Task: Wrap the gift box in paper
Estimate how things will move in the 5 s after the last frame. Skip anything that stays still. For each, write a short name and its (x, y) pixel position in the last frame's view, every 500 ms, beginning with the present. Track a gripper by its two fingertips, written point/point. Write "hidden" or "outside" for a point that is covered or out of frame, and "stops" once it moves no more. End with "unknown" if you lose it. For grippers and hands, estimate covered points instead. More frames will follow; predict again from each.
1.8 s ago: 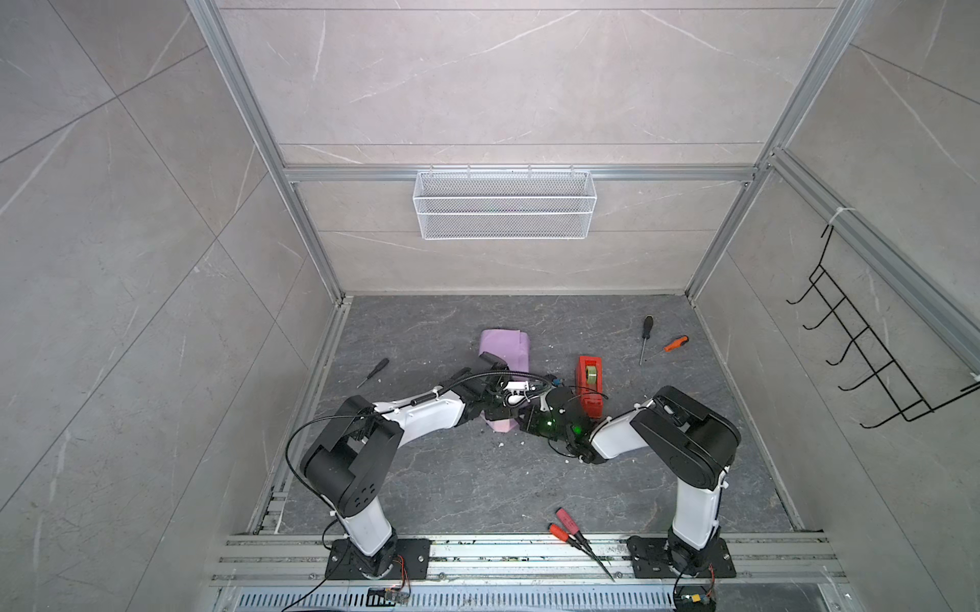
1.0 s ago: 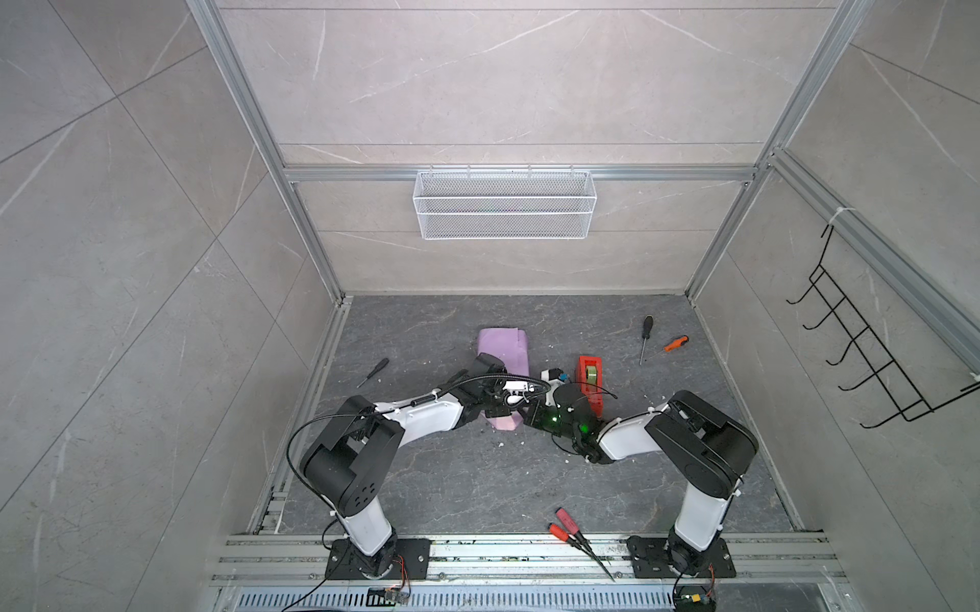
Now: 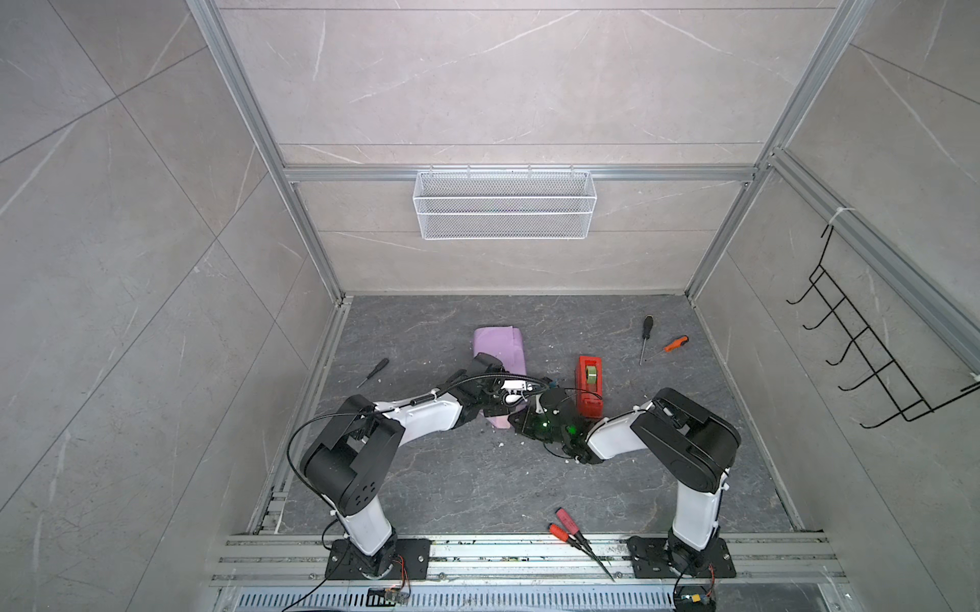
robot's left gripper: (512, 380)/(515, 399) (510, 378)/(515, 403) (516, 366)/(522, 396) (473, 334)/(491, 358) (469, 348)/(487, 368) (470, 355)/(487, 374) (471, 358)/(488, 376) (471, 358)/(488, 377) (472, 358)/(489, 377) (467, 345)/(484, 373) (481, 369)/(481, 407)
robot's right gripper: (509, 419)/(510, 419) (524, 418)/(525, 418) (572, 382)/(597, 380) (557, 392)/(579, 375) (534, 434)/(537, 406) (523, 432)/(520, 416) (518, 420)/(516, 410) (519, 427)/(514, 412) (516, 421)/(515, 420) stops

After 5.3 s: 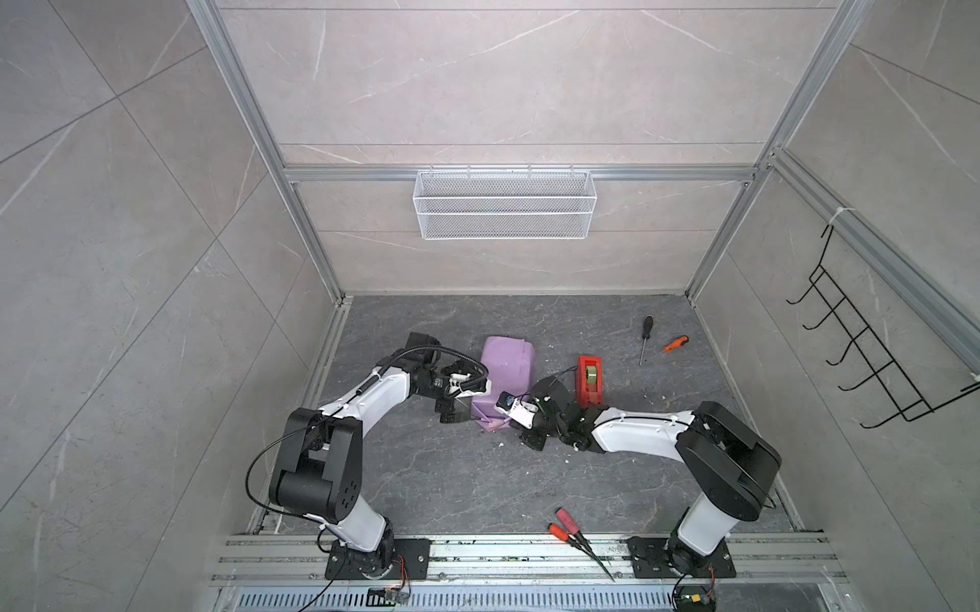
robot's left gripper: (483, 378)/(478, 417) (481, 392)/(474, 431) (487, 395)/(478, 431) (488, 392)/(481, 420) (489, 390)/(484, 411) (489, 389)/(484, 410) (489, 389)/(484, 410) (489, 386)/(485, 410) (489, 381)/(487, 402) stops
robot's right gripper: (511, 424)/(511, 424) (509, 422)/(509, 421) (508, 422)/(509, 422) (507, 421)/(507, 421) (507, 422)/(507, 421) (516, 428)/(532, 414) (505, 428)/(526, 412) (505, 410)/(524, 401) (505, 407)/(524, 398) (532, 391)/(554, 386) (592, 372)/(622, 384)

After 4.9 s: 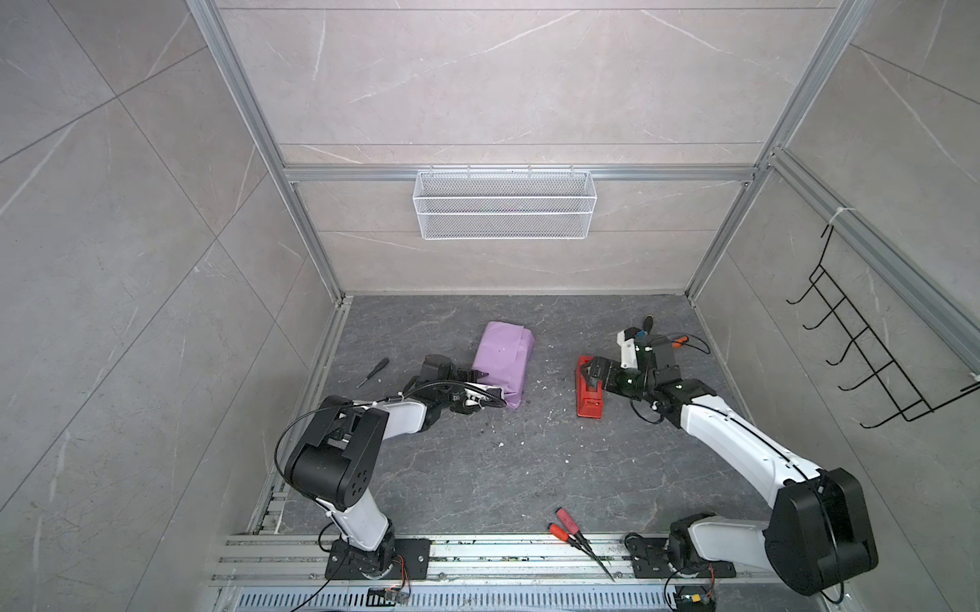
robot's right gripper: (582, 369)/(613, 378) (607, 374)/(626, 390) (598, 385)/(608, 395) (595, 387)/(603, 396) (589, 389)/(596, 396) (587, 390)/(591, 395) (586, 388)/(586, 389) (587, 375)/(588, 376) (591, 358)/(591, 358) (594, 389)/(594, 390) (589, 425)/(589, 426)

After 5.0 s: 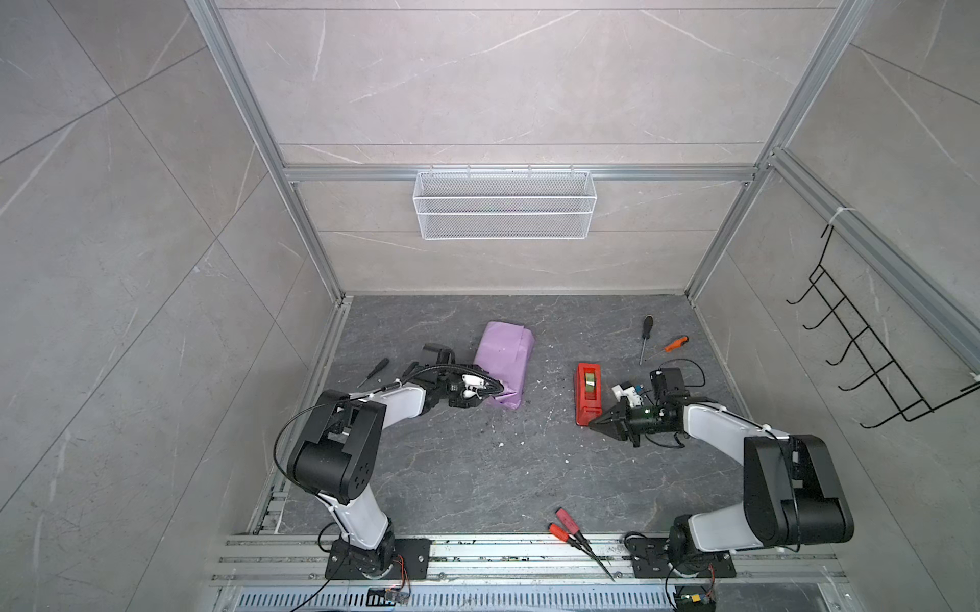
robot's right gripper: (589, 425)/(589, 426) (589, 432)/(590, 432) (590, 432)/(590, 433) (578, 433)/(578, 434) (513, 397)/(513, 397) (489, 391)/(489, 391) (494, 395)/(495, 395) (493, 395)/(494, 396) (490, 393)/(494, 397) (492, 402)/(495, 405) (492, 396)/(492, 396)

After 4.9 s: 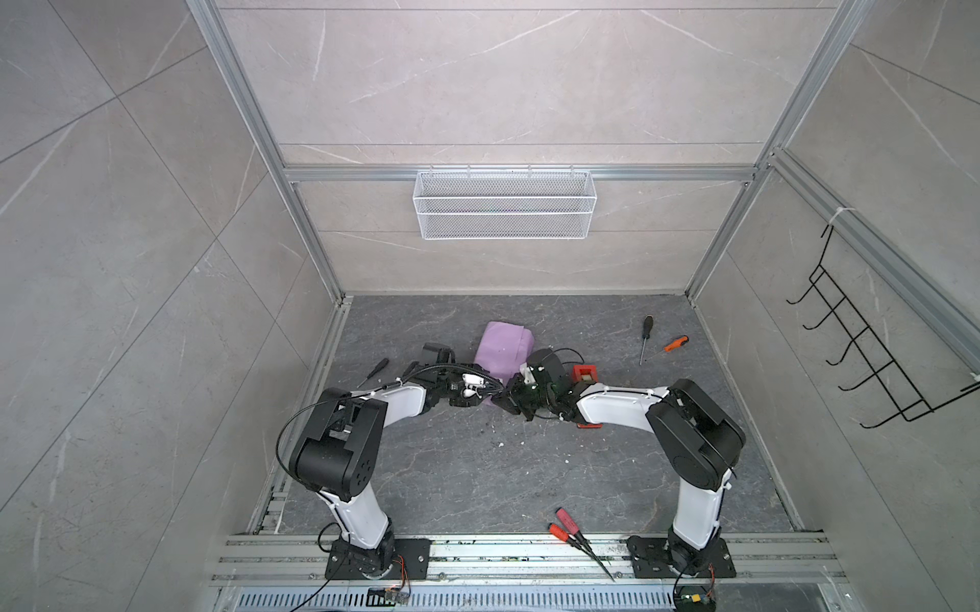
robot's right gripper: (492, 398)/(493, 400) (492, 387)/(492, 387) (492, 387)/(492, 387) (484, 398)/(488, 403) (489, 409)/(496, 417) (502, 414)/(511, 424) (519, 405)/(540, 402) (509, 416)/(531, 408) (501, 406)/(522, 399) (501, 400)/(519, 396) (503, 398)/(519, 395)

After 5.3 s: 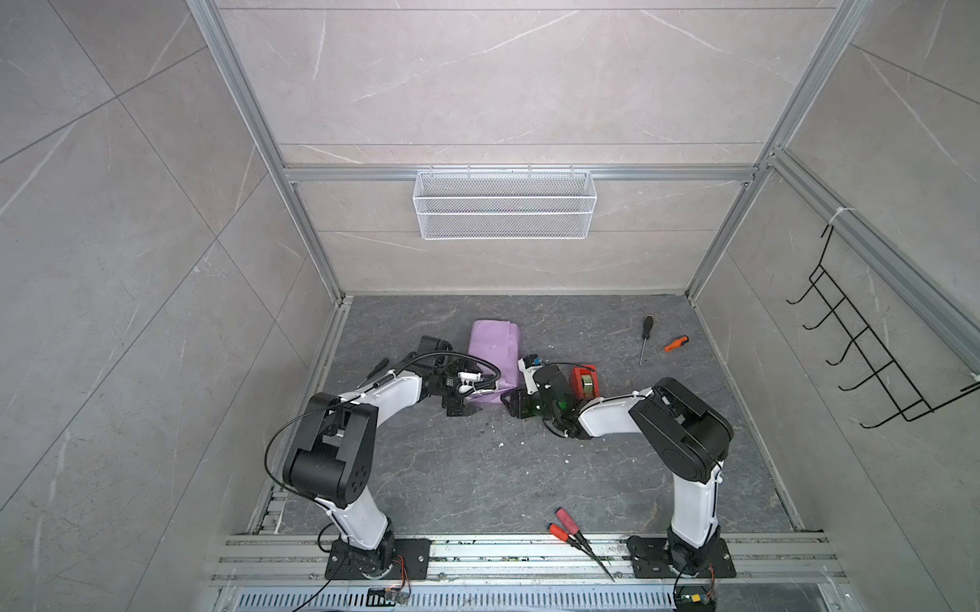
gift box in purple paper: (493, 360) (493, 358) (497, 352) (501, 347) (505, 346) stops
robot's left gripper: (481, 373)/(480, 407) (473, 367)/(472, 407) (477, 365)/(474, 401) (481, 359)/(481, 385) (481, 358)/(484, 377) (485, 359)/(489, 378) (494, 362)/(497, 381) stops

